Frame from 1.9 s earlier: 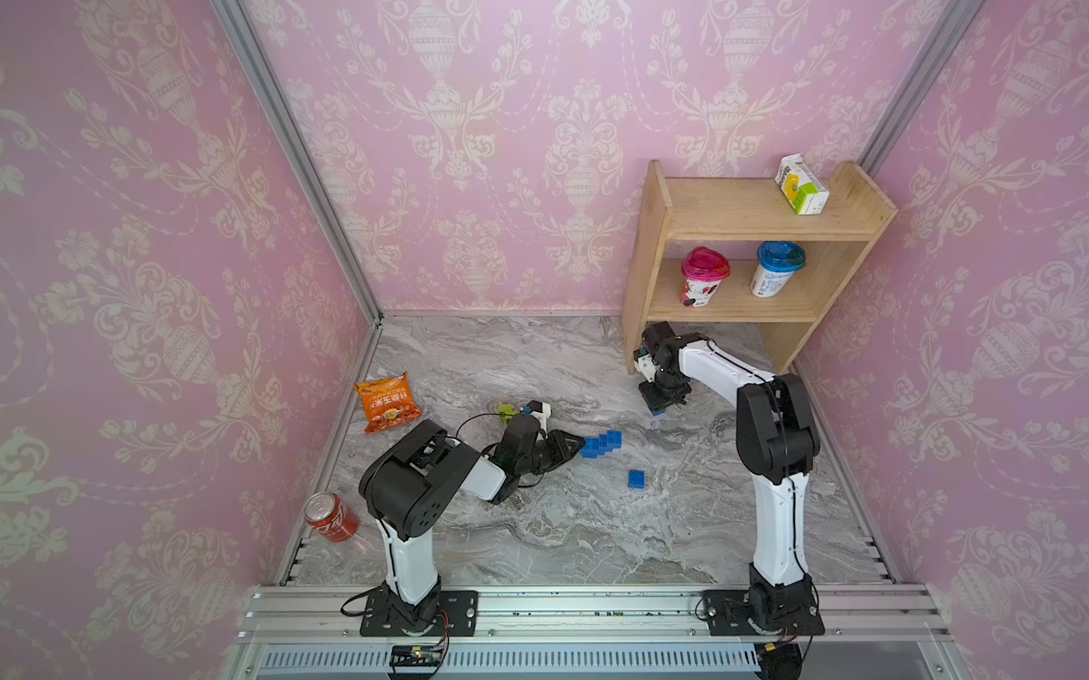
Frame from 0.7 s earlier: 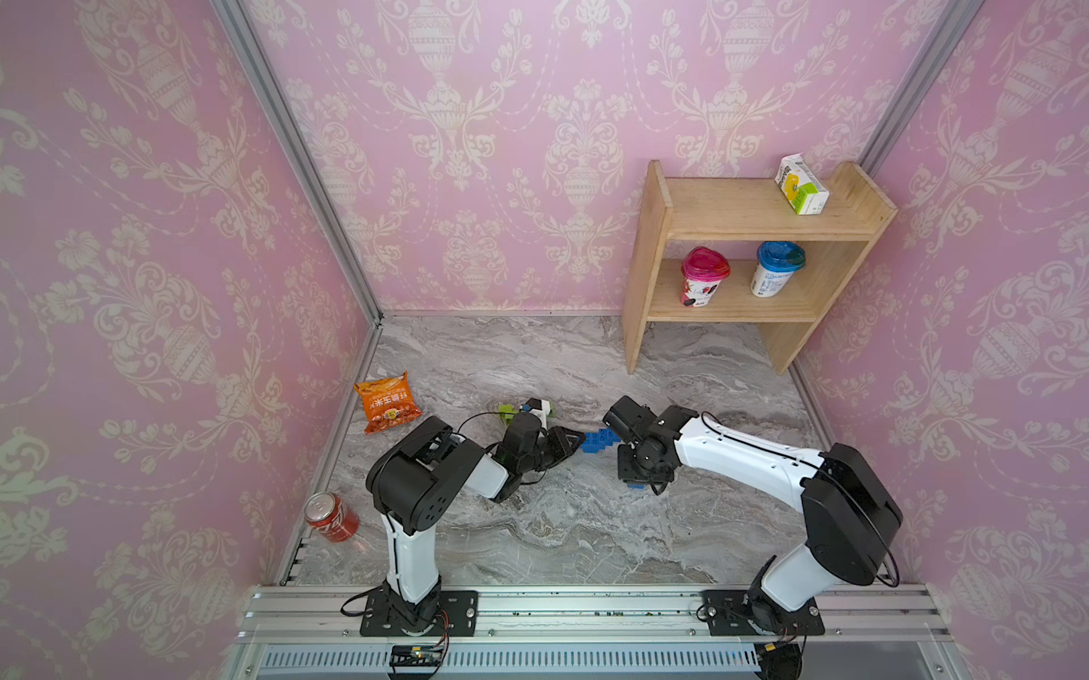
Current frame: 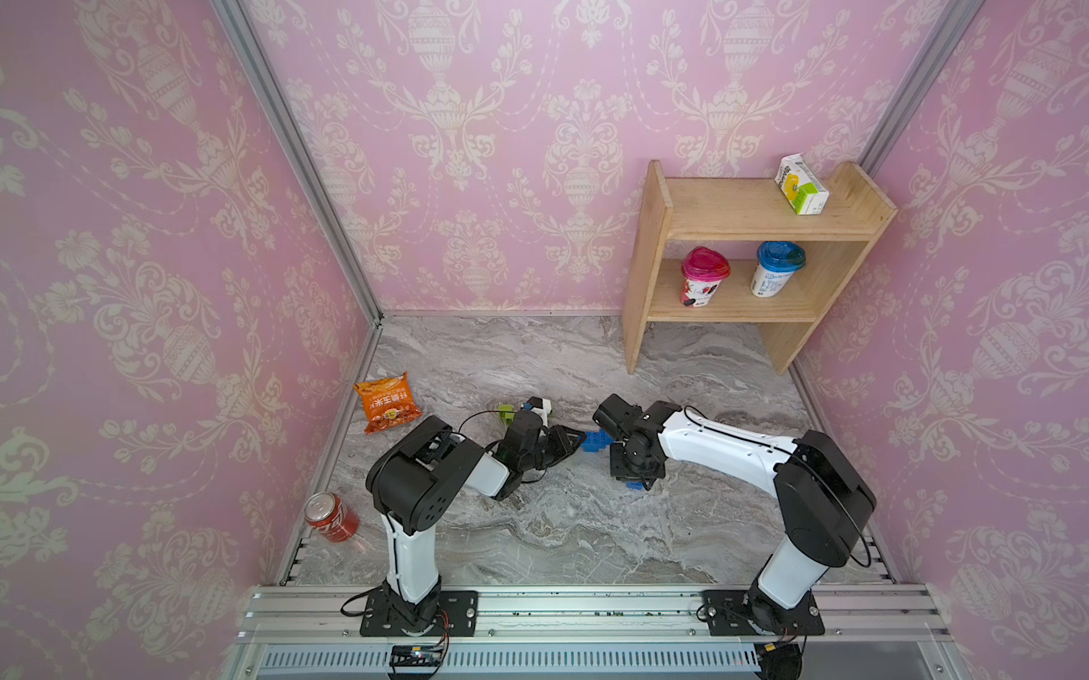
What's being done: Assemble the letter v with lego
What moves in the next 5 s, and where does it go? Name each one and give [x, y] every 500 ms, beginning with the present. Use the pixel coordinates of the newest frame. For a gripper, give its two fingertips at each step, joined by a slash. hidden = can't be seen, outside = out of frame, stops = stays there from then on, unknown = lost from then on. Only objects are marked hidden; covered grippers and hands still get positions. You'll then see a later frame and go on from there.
small blue lego brick: [636, 481] [634, 481] [625, 480] [606, 477] [597, 476] stops
robot's left gripper: [578, 440]/[583, 436] [577, 439]/[582, 435] [577, 439]/[582, 435] [577, 439]/[582, 435] [577, 439]/[582, 435] [576, 439]/[582, 435] [576, 439]/[582, 435] [576, 439]/[582, 435] [571, 443]/[583, 435] [569, 446]/[588, 442] [581, 460]/[602, 462]
robot's right gripper: [624, 473]/[637, 474] [622, 472]/[635, 473] [620, 474]/[634, 474] [591, 469]/[605, 469] [581, 470]/[602, 469] [599, 431]/[643, 434] [601, 429]/[625, 439] [594, 432]/[611, 440] stops

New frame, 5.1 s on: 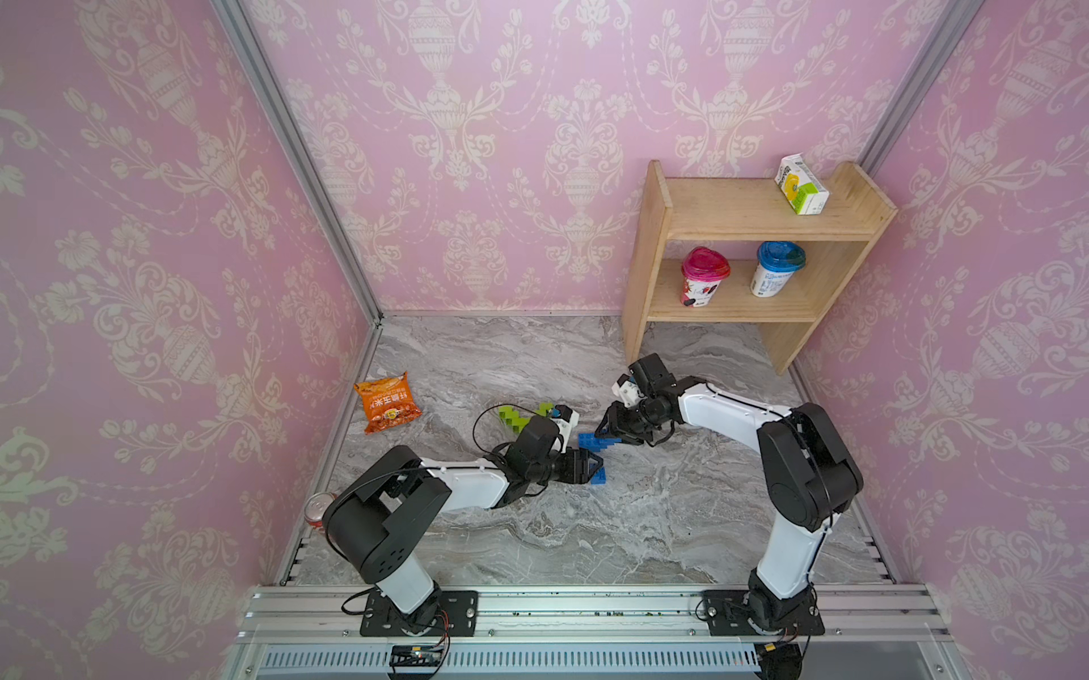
small blue lego brick: [597, 476] [601, 478] [604, 479] [605, 479] [607, 480] [603, 468] [596, 453] [588, 443] [583, 437] stops
small blue lego brick: [590, 469] [596, 470] [600, 473] [602, 473] [603, 474] [599, 461] [590, 446] [582, 436] stops
robot's left gripper: [581, 460]/[602, 462] [590, 467]/[608, 471] [590, 480]/[612, 490] [593, 475]/[612, 490] [595, 478]/[609, 490] [593, 472]/[604, 482] [567, 436]/[578, 445] [573, 435]/[579, 446] stops

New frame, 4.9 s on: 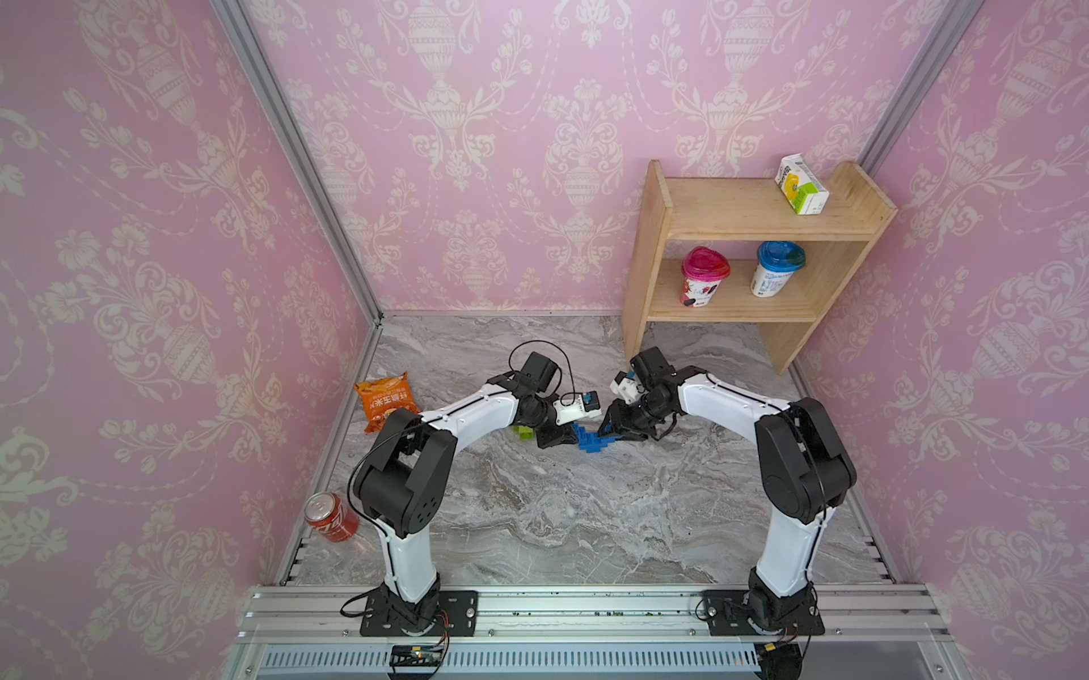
robot's left gripper: [573, 429]/[575, 441] [571, 426]/[573, 438] [572, 430]/[574, 443] [571, 432]/[574, 444] [571, 433]/[574, 445] [572, 433]/[574, 446] [572, 425]/[580, 459] [516, 375]/[552, 398] [468, 393]/[511, 397] stops
robot's right gripper: [599, 434]/[612, 438] [598, 435]/[611, 438] [598, 434]/[611, 438] [598, 435]/[611, 438] [597, 435]/[610, 439] [597, 435]/[610, 439] [593, 434]/[617, 440] [610, 419]/[638, 398] [595, 436]/[597, 409] [592, 449]/[593, 423] [592, 454]/[593, 434]

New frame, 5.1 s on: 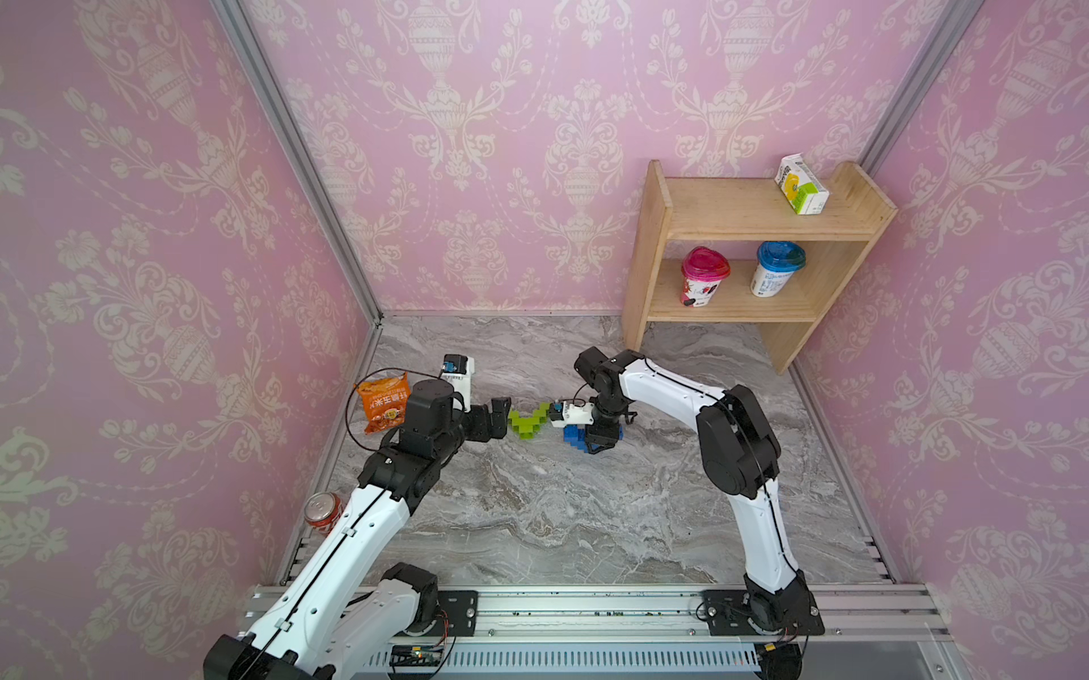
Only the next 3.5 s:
blue stepped lego assembly: [601, 440] [598, 449] [596, 457] stops
robot's left gripper: [467, 398]/[509, 402] [467, 400]/[509, 403] [466, 399]/[509, 403] [466, 397]/[508, 401] [455, 397]/[501, 400] [398, 437]/[442, 430] [416, 409]/[457, 405] [423, 410]/[463, 408]
robot's right gripper: [592, 453]/[592, 435] [590, 449]/[591, 437] [587, 465]/[587, 455] [586, 478]/[585, 462] [591, 447]/[594, 424] [670, 433]/[707, 417] [684, 410]/[725, 404] [693, 409]/[734, 409]

